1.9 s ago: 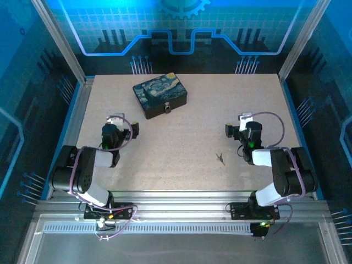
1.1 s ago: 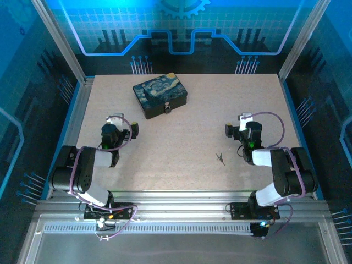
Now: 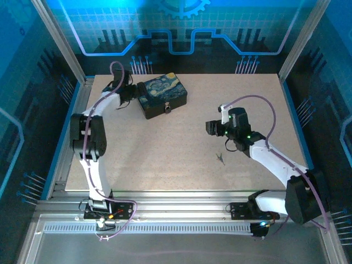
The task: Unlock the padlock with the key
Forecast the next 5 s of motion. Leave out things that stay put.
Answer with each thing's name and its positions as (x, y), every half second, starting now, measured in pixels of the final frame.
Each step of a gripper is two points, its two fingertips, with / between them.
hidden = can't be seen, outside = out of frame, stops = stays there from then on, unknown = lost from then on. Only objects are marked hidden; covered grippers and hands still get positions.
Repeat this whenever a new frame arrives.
starry night box: (160, 96) (163, 103) (168, 111) (169, 113) stops
small padlock: (167, 109) (174, 115) (180, 122) (182, 124) (184, 125) (184, 125) (184, 125) (184, 125) hidden hidden hidden
small metal keys on ring: (221, 159) (221, 159) (221, 159) (221, 159) (221, 159) hidden hidden (205, 146) (197, 141) stops
robot's left gripper: (127, 97)/(142, 90) (138, 107)/(150, 103) (146, 122)/(159, 119) (145, 127)/(159, 124) (141, 126)/(156, 123) (142, 124)/(156, 121) (148, 124)/(162, 122) (173, 128)/(180, 127) (188, 133)/(191, 133) (192, 136)/(194, 136) (194, 136)/(194, 136)
robot's right gripper: (209, 123)/(222, 120) (209, 125)/(221, 123) (218, 148)/(228, 149) (216, 153)/(225, 154) (215, 157)/(222, 158) (218, 159)/(221, 159) (218, 156)/(218, 156) (205, 145)/(205, 145) (199, 140)/(199, 140) (196, 141)/(196, 141) (196, 141)/(196, 141)

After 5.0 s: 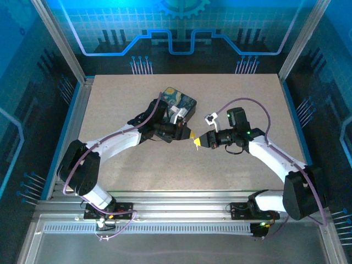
small metal keys on ring: (195, 142) (194, 138) (192, 136) (191, 134) (192, 131) (191, 129) (192, 138) (192, 139) (192, 139) (192, 138) (192, 136)
robot's left gripper: (194, 136)/(194, 136) (192, 134)/(192, 134) (191, 131)/(191, 131) (191, 130)/(191, 130) (187, 130)/(191, 128) (188, 127)/(191, 127) (189, 130)/(191, 131) (189, 132)/(191, 133) (190, 133)/(190, 134) (191, 134)/(191, 134) (190, 131)/(190, 131)
robot's right gripper: (196, 141)/(196, 141) (197, 138)/(201, 136) (193, 141)/(199, 134) (193, 135)/(194, 133) (197, 134)/(197, 134) (195, 138)/(195, 138) (193, 139)/(193, 139) (193, 139)/(193, 139) (192, 137)/(192, 137) (192, 138)/(193, 136) (194, 135)/(196, 132)

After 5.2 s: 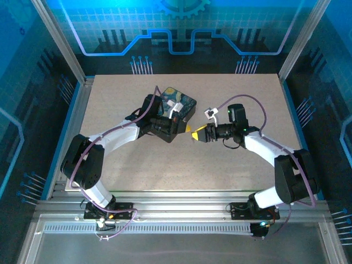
small metal keys on ring: (192, 135) (192, 133) (191, 133) (191, 134) (191, 135) (188, 136) (189, 133) (193, 124) (194, 118) stops
robot's left gripper: (190, 129)/(190, 129) (189, 128)/(189, 128) (189, 127)/(189, 127) (188, 129)/(189, 129) (185, 128)/(187, 129) (186, 131)/(187, 132) (187, 129)/(187, 129) (190, 121)/(190, 121) (191, 116)/(191, 116) stops
robot's right gripper: (193, 135)/(195, 132) (193, 133)/(194, 131) (191, 133)/(192, 132) (191, 134)/(191, 134) (190, 133)/(190, 133) (187, 135)/(187, 135) (189, 134)/(192, 133) (195, 118)/(197, 119) (194, 117)/(196, 119) (193, 116)/(194, 117) (192, 117)/(193, 118)

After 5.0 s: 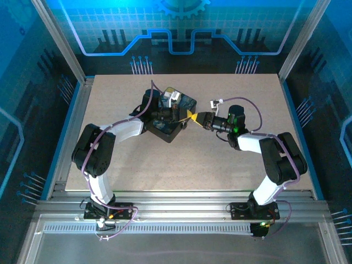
starry night box: (171, 114) (171, 114) (171, 114) (168, 111) (166, 108) (164, 105) (164, 104) (164, 102) (165, 104) (166, 106) (172, 107)
small metal keys on ring: (193, 117) (192, 118) (193, 121) (198, 123) (203, 125) (206, 127) (204, 127) (203, 127) (202, 130) (201, 134) (195, 136)
robot's left gripper: (191, 115)/(191, 115) (191, 115)/(191, 115) (186, 118)/(190, 116) (181, 134)/(189, 134) (166, 131)/(177, 131) (160, 126)/(172, 125) (164, 123)/(174, 120) (167, 118)/(173, 117) (169, 118)/(173, 117) (170, 122)/(173, 121) (178, 120)/(178, 119)
robot's right gripper: (192, 117)/(193, 118) (192, 118)/(192, 118) (194, 121)/(194, 121) (205, 123)/(205, 123) (209, 125)/(209, 125) (208, 126)/(208, 126) (206, 126)/(206, 126) (205, 127)/(205, 127) (205, 128)/(205, 128) (203, 134)/(203, 134) (197, 135)/(197, 135)

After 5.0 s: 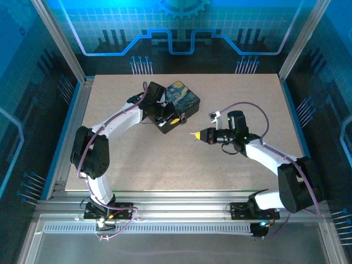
starry night box: (172, 107) (172, 107) (172, 107) (162, 115) (157, 118) (157, 118) (157, 117) (159, 116) (162, 119) (162, 129) (159, 136)
small padlock: (183, 119) (183, 119) (183, 119) (168, 130) hidden hidden hidden hidden hidden (162, 140) (161, 143)
small metal keys on ring: (195, 136) (204, 133) (206, 133) (205, 132) (203, 131) (203, 131) (202, 131) (202, 133) (203, 136) (203, 138) (198, 142)
robot's left gripper: (178, 120)/(178, 119) (172, 118)/(181, 116) (170, 113)/(178, 115) (144, 125)/(151, 125) (147, 136)/(158, 135) (152, 140)/(163, 138) (156, 136)/(163, 135) (158, 135)/(163, 134) (161, 136)/(166, 136) (160, 141)/(166, 140) (157, 150)/(162, 148)
robot's right gripper: (197, 135)/(197, 135) (207, 131)/(207, 131) (208, 132)/(208, 132) (207, 130)/(207, 130) (205, 131)/(205, 131) (205, 130)/(205, 130) (204, 130)/(204, 130) (204, 131)/(204, 131) (206, 134)/(206, 134) (205, 138)/(205, 138) (203, 140)/(203, 140)

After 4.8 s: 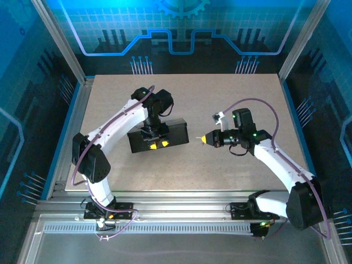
starry night box: (158, 136) (162, 134) (165, 132) (167, 129) (165, 128) (164, 127) (163, 127) (162, 127) (161, 127) stops
small padlock: (159, 144) (164, 141) (169, 138) (171, 136) (170, 135) (169, 134) (167, 133) (166, 133) stops
small metal keys on ring: (201, 140) (193, 146) (186, 147) (183, 143) (181, 140) (179, 137) (177, 137) (176, 137) stops
robot's left gripper: (157, 147)/(163, 146) (162, 151)/(168, 148) (170, 141)/(174, 137) (173, 138)/(178, 133) (170, 137)/(174, 132) (171, 136)/(174, 131) (169, 136)/(173, 131) (169, 135)/(173, 130) (168, 136)/(171, 131) stops
robot's right gripper: (203, 139)/(203, 139) (197, 145)/(197, 145) (188, 149)/(188, 149) (184, 140)/(184, 140) (183, 137)/(183, 137) (181, 135)/(181, 135) (180, 136)/(180, 136) (178, 136)/(178, 136) stops

